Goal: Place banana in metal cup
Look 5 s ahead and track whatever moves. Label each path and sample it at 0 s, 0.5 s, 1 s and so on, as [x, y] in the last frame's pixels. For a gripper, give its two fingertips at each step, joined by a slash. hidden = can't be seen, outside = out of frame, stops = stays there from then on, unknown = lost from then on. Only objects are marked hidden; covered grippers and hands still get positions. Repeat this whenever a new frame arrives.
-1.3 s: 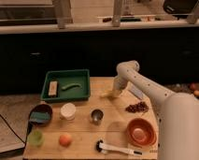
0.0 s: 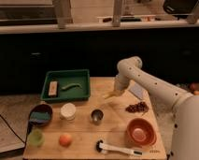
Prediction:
yellow banana: [113, 94] [111, 97] [110, 99] [108, 102] [106, 104] [104, 107] [102, 110] [102, 111] [101, 112] [100, 112] [99, 111]
robot's right gripper: [117, 95]/[116, 94] [116, 98]/[115, 96] [115, 101]/[113, 97] [114, 104]/[111, 100] [112, 108]/[108, 102] [110, 109]/[107, 105] [108, 110]/[106, 107] [110, 113]/[104, 107] [110, 115]/[103, 107] [107, 111]/[105, 109] [106, 109]/[105, 108]

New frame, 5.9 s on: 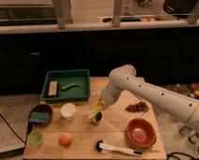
yellow banana: [97, 111] [95, 113] [94, 116] stops
robot's right gripper: [102, 108]/[101, 107] [100, 110]/[99, 109] [101, 114]/[97, 111] [105, 118]/[91, 107] [107, 119]/[90, 105] [107, 118]/[90, 104] [108, 117]/[91, 103] stops

